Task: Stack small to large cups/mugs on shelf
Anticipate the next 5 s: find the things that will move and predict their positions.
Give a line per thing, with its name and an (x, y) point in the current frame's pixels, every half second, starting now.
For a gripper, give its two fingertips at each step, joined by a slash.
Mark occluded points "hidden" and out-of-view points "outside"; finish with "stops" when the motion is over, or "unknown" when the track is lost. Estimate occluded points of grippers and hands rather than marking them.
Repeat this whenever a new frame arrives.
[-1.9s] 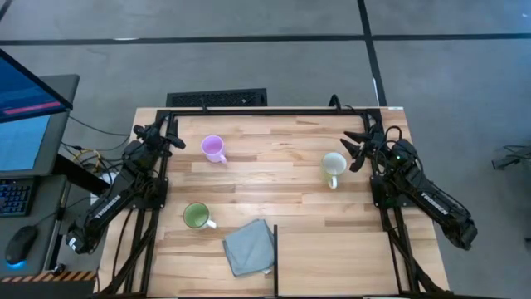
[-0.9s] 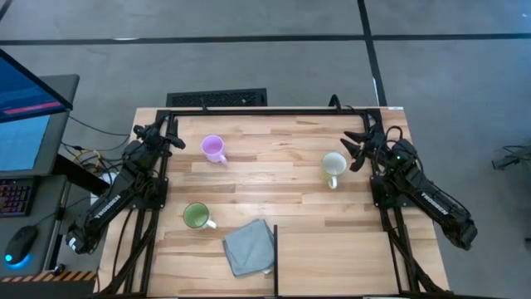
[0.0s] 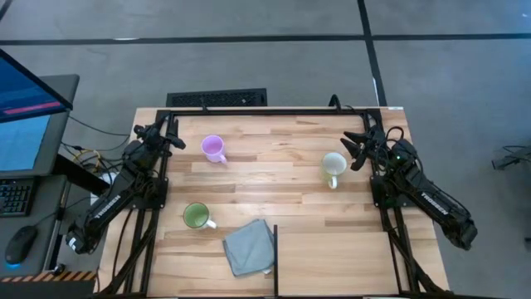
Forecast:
robot's right gripper: (341, 139)/(344, 133) (341, 138)/(344, 132) (346, 132)/(350, 126) (353, 127)/(357, 121) (356, 114)/(360, 109) (359, 105)/(364, 101) (358, 132)/(363, 130) (350, 157)/(355, 156) (341, 170)/(346, 167) (333, 175)/(343, 171) (335, 175)/(348, 173)

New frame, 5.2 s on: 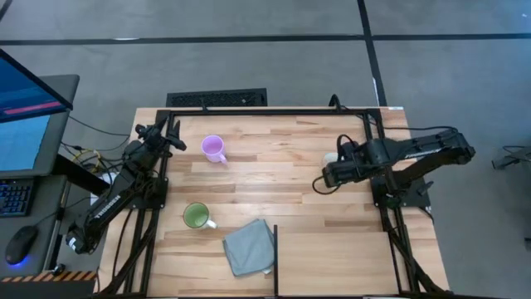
robot's right gripper: (339, 176)/(352, 173) (334, 183)/(347, 182) (331, 186)/(344, 185) (330, 184)/(342, 183) (327, 185)/(339, 184) (326, 183)/(338, 182) (326, 184)/(338, 183) (328, 184)/(341, 183) (330, 184)/(343, 182) (329, 182)/(341, 181) (328, 180)/(340, 180)

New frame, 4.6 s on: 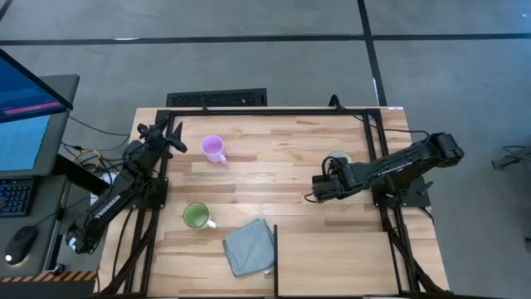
pale green and white mug: (339, 166) (339, 165) (337, 164) (337, 164) (337, 164) (337, 164) (336, 163) (337, 173) (339, 189) (341, 205) (344, 217)
robot's right gripper: (328, 182)/(340, 181) (328, 178)/(340, 178) (330, 177)/(338, 177) (332, 178)/(336, 178) (332, 178)/(336, 178) (332, 178)/(336, 178) (332, 177)/(336, 176) (331, 178)/(335, 177) (333, 193)/(337, 193) (343, 217)/(347, 218) (345, 234)/(348, 234)

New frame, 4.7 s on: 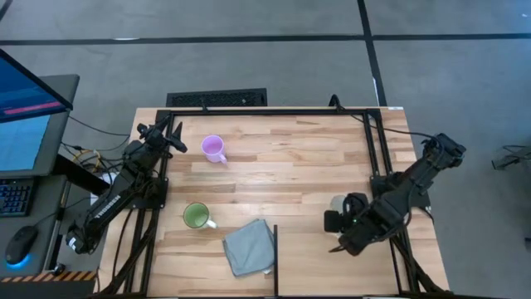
pale green and white mug: (342, 212) (346, 221) (350, 230) (361, 236) (358, 239) (351, 243) (350, 246) (355, 245) (362, 247) (368, 250) (371, 251)
robot's right gripper: (341, 227)/(345, 227) (347, 236)/(350, 236) (352, 245)/(356, 244) (364, 252)/(368, 251) (358, 258)/(362, 258) (355, 259)/(358, 258) (356, 261)/(360, 261) (360, 266)/(364, 266) (372, 269)/(376, 269) (375, 273)/(379, 273) (374, 273)/(380, 273)

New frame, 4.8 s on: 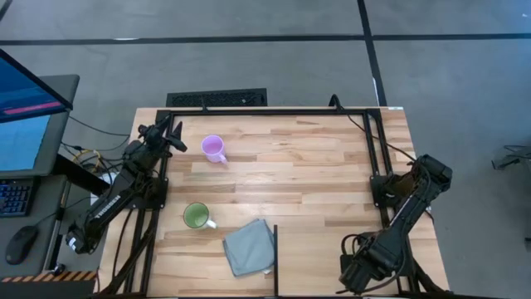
robot's right gripper: (375, 273)/(379, 273) (374, 274)/(380, 273) (374, 273)/(379, 273) (372, 273)/(380, 273) (371, 274)/(381, 274) (370, 275)/(382, 274) (367, 275)/(384, 275) (365, 278)/(384, 277) (370, 266)/(391, 265) (329, 227)/(344, 222) (301, 155)/(317, 145)

